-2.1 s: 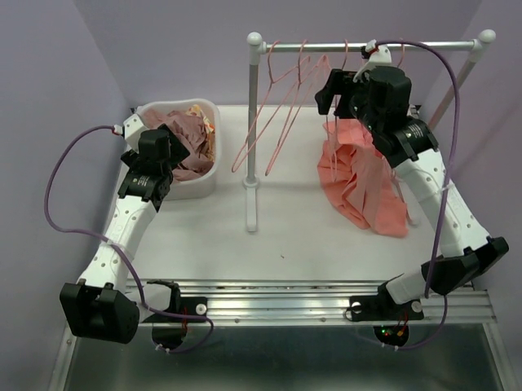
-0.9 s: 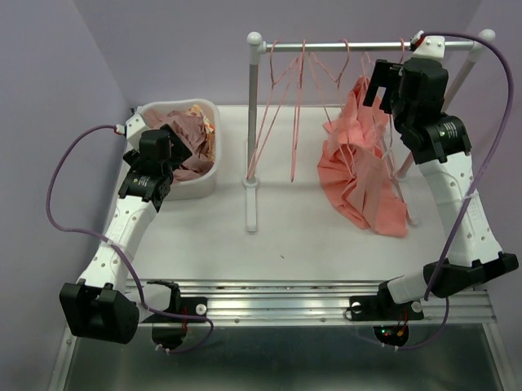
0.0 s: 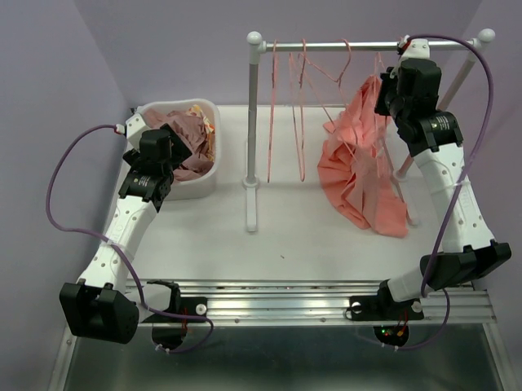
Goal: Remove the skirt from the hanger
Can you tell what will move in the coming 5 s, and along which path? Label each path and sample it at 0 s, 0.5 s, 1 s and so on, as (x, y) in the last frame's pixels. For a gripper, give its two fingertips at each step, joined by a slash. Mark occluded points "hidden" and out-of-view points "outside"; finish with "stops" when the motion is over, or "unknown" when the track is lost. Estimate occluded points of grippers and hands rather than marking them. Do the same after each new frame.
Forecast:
salmon pink skirt: (362, 162) (361, 160) (361, 165) (358, 194) (356, 199) (350, 207) (343, 215) stops
pink wire hanger: (388, 110) (387, 109) (395, 110) (387, 165) (364, 200) (338, 224) (335, 230) (336, 230) (337, 230) (337, 231) (337, 235)
pink wire hanger: (336, 108) (336, 108) (338, 107) (336, 107) (338, 110) (332, 112) (333, 112) (329, 112) (331, 111) (329, 110) (325, 108)
robot's left gripper: (156, 164)/(180, 147) (156, 164)/(180, 147) (158, 164)/(182, 147) (169, 171)/(193, 156) (205, 192)/(230, 183) (237, 205)/(260, 204) (275, 211)/(299, 217) (284, 199)/(301, 203) (290, 198)/(297, 200) (293, 196)/(293, 196) (279, 182)/(279, 182)
robot's right gripper: (383, 94)/(383, 94) (387, 89)/(387, 89) (394, 94)/(394, 94) (388, 150)/(388, 150) (355, 189)/(355, 189) (325, 216)/(325, 216) (321, 226)/(321, 226) (320, 228)/(320, 228) (321, 227)/(321, 227) (321, 229)/(321, 229) (323, 234)/(323, 234)

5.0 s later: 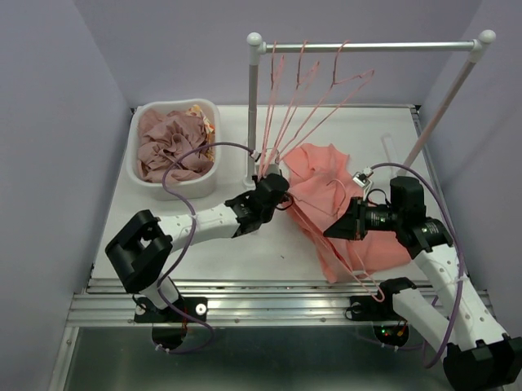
salmon pink skirt: (342, 217) (341, 218) (341, 218) (341, 218) (340, 219) (340, 219) (340, 219) (340, 219) (338, 226) (335, 232) (274, 229)
pink wire hanger: (337, 235) (338, 233) (338, 231) (362, 211) (368, 199) (365, 198) (362, 193) (362, 192) (363, 189) (369, 186) (375, 190)
pink wire hanger: (293, 111) (297, 107) (295, 107) (296, 109) (297, 111) (300, 112) (302, 112) (303, 110) stops
pink wire hanger: (325, 108) (329, 106) (328, 107) (328, 108) (328, 109) (331, 111) (331, 112) (336, 111) (337, 108) stops
robot's left gripper: (279, 182)/(279, 182) (268, 184)/(268, 184) (269, 194)/(269, 194) (275, 218)/(302, 221) (288, 237)/(315, 244) (309, 244)/(331, 265) (319, 230)/(336, 255) (335, 257)/(335, 257) (336, 263)/(336, 263) (323, 255)/(323, 255) (250, 197)/(250, 197)
robot's right gripper: (323, 234)/(323, 234) (328, 228)/(328, 228) (329, 226)/(329, 226) (351, 197)/(351, 197) (362, 183)/(362, 183) (359, 182)/(359, 182) (352, 179)/(352, 179) (351, 177)/(351, 177) (357, 174)/(357, 174) (366, 174)/(366, 174) (375, 173)/(375, 173)

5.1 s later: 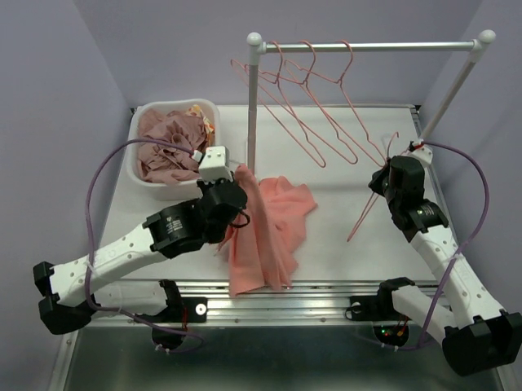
salmon pink skirt: (262, 228) (219, 167) (172, 152) (164, 127) (169, 121) (176, 130) (182, 139) stops
pink wire hanger: (377, 191) (378, 190) (378, 193) (378, 194) (377, 193) (376, 193) (375, 192) (375, 192) (374, 189) (373, 172) (373, 137)
robot's left gripper: (234, 184)/(234, 184) (179, 118)/(179, 118) (125, 60)/(125, 60) (111, 11)/(111, 11) outside outside (149, 100)/(149, 100) (161, 152)/(161, 152) (161, 157)/(168, 152) (147, 131)/(172, 114) (152, 132)/(179, 116)
robot's right gripper: (375, 173)/(375, 173) (376, 172)/(376, 172) (375, 175)/(375, 175) (375, 175)/(375, 175) (374, 176)/(374, 176) (372, 178)/(372, 178) (369, 178)/(369, 178) (368, 179)/(368, 179) (366, 179)/(366, 179) (366, 162)/(366, 162) (362, 117)/(362, 117)

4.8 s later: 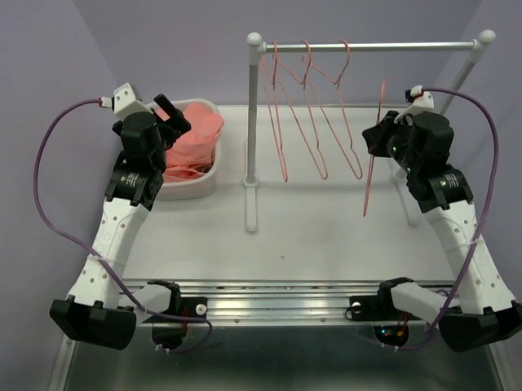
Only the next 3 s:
pink wire hanger: (374, 147) (372, 116) (372, 101) (369, 105) (369, 111) (369, 111) (364, 110)
robot's left gripper: (152, 128)/(179, 112) (153, 134)/(180, 118) (156, 136)/(183, 121) (158, 139)/(185, 124) (156, 140)/(183, 125) (156, 162)/(182, 146) (149, 180)/(174, 162)
robot's right gripper: (363, 131)/(363, 131) (359, 101)/(359, 101) (360, 90)/(360, 90) (367, 89)/(367, 89) (357, 93)/(387, 100) (380, 122)/(410, 134) (391, 151)/(422, 165)

